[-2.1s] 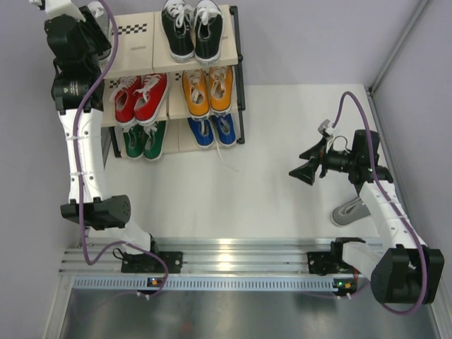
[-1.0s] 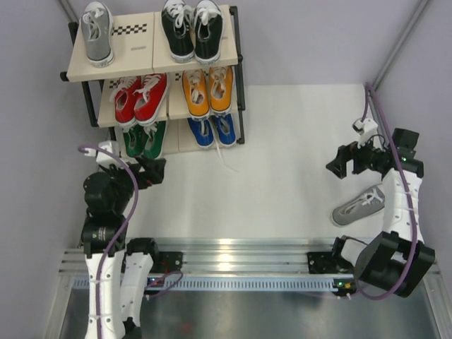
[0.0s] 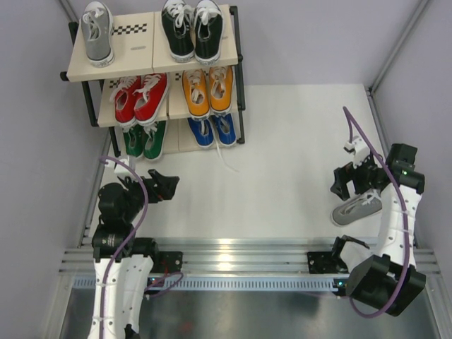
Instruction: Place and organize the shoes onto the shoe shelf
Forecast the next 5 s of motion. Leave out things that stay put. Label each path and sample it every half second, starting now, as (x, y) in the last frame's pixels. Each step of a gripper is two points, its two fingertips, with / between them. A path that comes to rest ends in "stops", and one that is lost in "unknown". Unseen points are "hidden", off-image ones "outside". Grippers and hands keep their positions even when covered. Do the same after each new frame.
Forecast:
grey sneaker with white laces: (359, 206) (359, 206) (359, 206) (359, 206) (359, 206) (342, 203) (311, 197) (283, 192) stops
robot's left gripper: (156, 179)/(177, 177) (155, 179)/(176, 176) (153, 179)/(174, 176) (153, 179)/(174, 176) (153, 178)/(174, 176) (153, 179)/(174, 176) (153, 179)/(174, 176) (156, 179)/(177, 177) (162, 181)/(182, 178) (187, 187)/(206, 187) (252, 193)/(275, 198)
robot's right gripper: (332, 189)/(352, 175) (333, 190)/(353, 177) (340, 195)/(360, 180) (354, 202)/(374, 189) (352, 207)/(373, 198) (356, 204)/(360, 202) (324, 191)/(325, 190) (285, 188)/(286, 181) (289, 182)/(298, 166) (294, 180)/(304, 165) (299, 178)/(311, 165)

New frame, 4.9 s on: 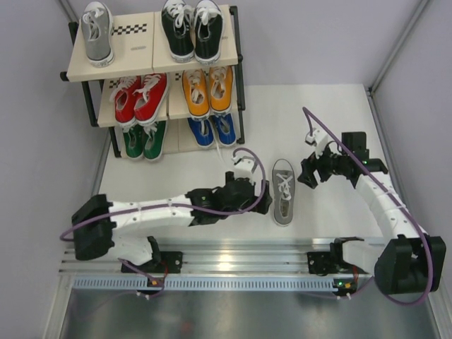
grey sneaker with white laces: (283, 192) (283, 192) (281, 196) (274, 193) (272, 190) (271, 186) (273, 183) (274, 179) (273, 179) (258, 181) (236, 177)
robot's left gripper: (247, 192)/(270, 199) (267, 199)/(286, 203) (274, 203)/(274, 203) (259, 201)/(259, 201) (256, 199)/(256, 199) (248, 191)/(262, 199) (252, 195)/(263, 213) (258, 198)/(268, 216) (264, 207)/(264, 207) (256, 204)/(256, 204) (242, 196)/(242, 196)
robot's right gripper: (299, 178)/(311, 165) (299, 178)/(311, 164) (298, 178)/(311, 165) (289, 172)/(302, 163) (280, 171)/(287, 168) (282, 163)/(283, 163) (285, 159)/(286, 159) (285, 158)/(286, 158) (285, 158)/(286, 157) (290, 156)/(292, 153) (302, 154)/(308, 148)

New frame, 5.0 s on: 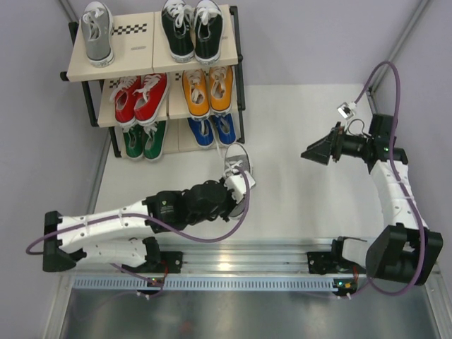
grey sneaker with white laces: (237, 180) (223, 125) (209, 55) (157, 21) (132, 30) (130, 31) (129, 32) (129, 32) (130, 34) (132, 38) (133, 40)
robot's left gripper: (242, 198)/(242, 198) (229, 152)/(229, 152) (219, 97)/(219, 97) (169, 50)/(169, 50) (154, 44)/(154, 44) (156, 39)/(156, 39) (159, 38)/(159, 38) (160, 38)/(160, 38) (155, 33)/(162, 36) (145, 27)/(163, 34) (136, 19)/(158, 24)
robot's right gripper: (301, 154)/(307, 148) (304, 159)/(310, 153) (303, 161)/(310, 154) (303, 162)/(309, 155) (303, 164)/(308, 158) (303, 165)/(308, 158) stops

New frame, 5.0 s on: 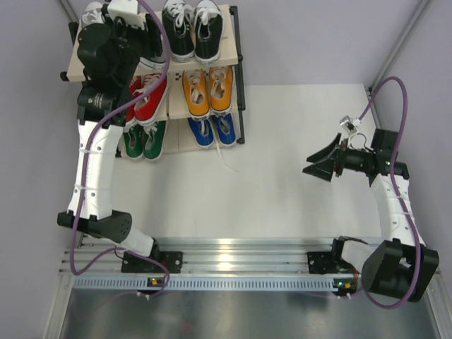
robot's left gripper: (136, 20)/(158, 24) (137, 26)/(160, 28) (125, 24)/(153, 20) (117, 62)/(142, 46) (128, 67)/(144, 44) (140, 68)/(148, 50) (144, 59)/(147, 54) (136, 60)/(138, 55) (111, 63)/(117, 48) (149, 63)/(149, 63) (167, 68)/(167, 68)

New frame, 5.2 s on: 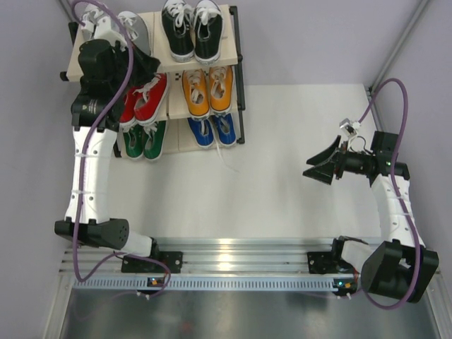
grey sneaker with white laces: (136, 42) (131, 41) stops
robot's left gripper: (156, 61)/(156, 61) (133, 55)/(133, 55) (133, 51)/(133, 51) (135, 47)/(135, 47) (136, 49)/(138, 47) (134, 118)/(152, 115) (141, 160)/(160, 159) (133, 109)/(133, 109) (105, 60)/(105, 60) (106, 53)/(106, 53) (109, 52)/(109, 52)
robot's right gripper: (304, 171)/(307, 161) (304, 172)/(307, 162) (303, 172)/(307, 162) (304, 172)/(308, 162) (304, 173)/(308, 162) (305, 178)/(310, 163) (306, 179)/(316, 163) stops

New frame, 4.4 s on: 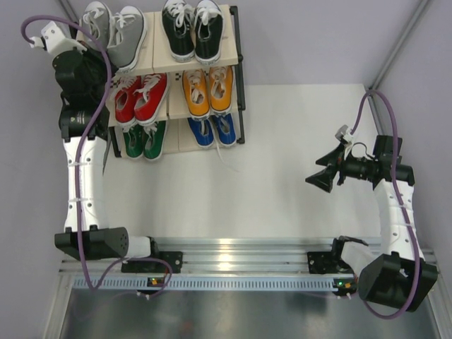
robot's left gripper: (105, 53)/(105, 53) (110, 53)/(110, 53) (88, 45)/(89, 44) (109, 55)/(109, 55) (126, 65)/(126, 65) (134, 61)/(134, 61) (132, 59)/(132, 59) (119, 102)/(140, 97) (150, 169)/(168, 165) (146, 169)/(166, 164) (145, 169)/(164, 164)
robot's right gripper: (306, 178)/(316, 162) (306, 178)/(316, 162) (306, 178)/(316, 162) (306, 180)/(316, 163) (306, 180)/(316, 163) (306, 180)/(316, 163) (306, 180)/(316, 163) (307, 179)/(318, 162) (314, 168)/(334, 154) (338, 152)/(367, 150) (346, 148)/(375, 152)

